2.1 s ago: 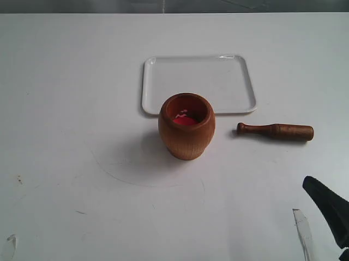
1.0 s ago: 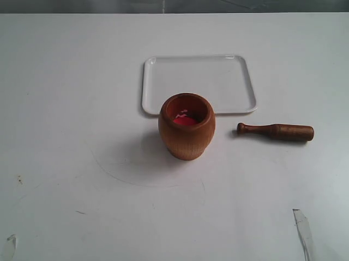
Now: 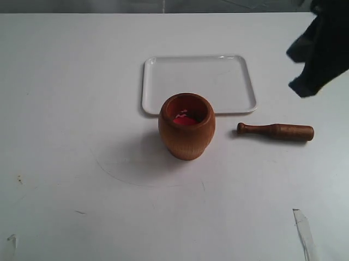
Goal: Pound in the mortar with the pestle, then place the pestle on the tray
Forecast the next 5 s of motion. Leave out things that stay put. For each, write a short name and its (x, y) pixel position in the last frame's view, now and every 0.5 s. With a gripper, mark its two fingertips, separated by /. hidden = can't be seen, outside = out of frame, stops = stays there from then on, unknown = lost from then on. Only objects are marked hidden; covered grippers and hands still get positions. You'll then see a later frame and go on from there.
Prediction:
brown wooden pestle: (276, 132) (276, 132) (276, 132) (277, 129) (274, 71) (230, 39) (193, 79) (186, 88) (189, 66) (189, 90) (206, 50)
robot's right gripper: (294, 55)/(294, 55) (266, 139)/(263, 116) (254, 148)/(251, 127) (252, 139)/(251, 119) (241, 38)/(250, 30) outside (181, 57)/(191, 49) (181, 82)/(190, 76) (191, 25)/(204, 15) (177, 87)/(186, 79) (193, 52)/(204, 43)

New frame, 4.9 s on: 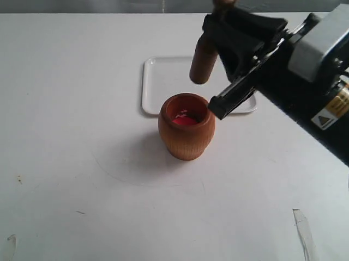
brown wooden pestle: (211, 38) (184, 100) (191, 68) (186, 93) (187, 69) (191, 50) (204, 56) (217, 61) (218, 72) (210, 91) (211, 98)
robot's right gripper: (205, 25)/(218, 15) (178, 85)/(187, 78) (185, 55)/(196, 47) (179, 61)/(189, 54) (179, 66)/(189, 58) outside (188, 55)/(191, 44) (198, 76)/(199, 68) (197, 74)/(199, 60) (210, 33)/(220, 13) outside

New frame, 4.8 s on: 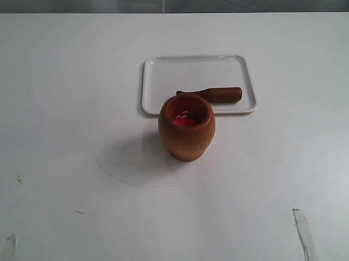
brown wooden pestle: (210, 95) (211, 101) stops

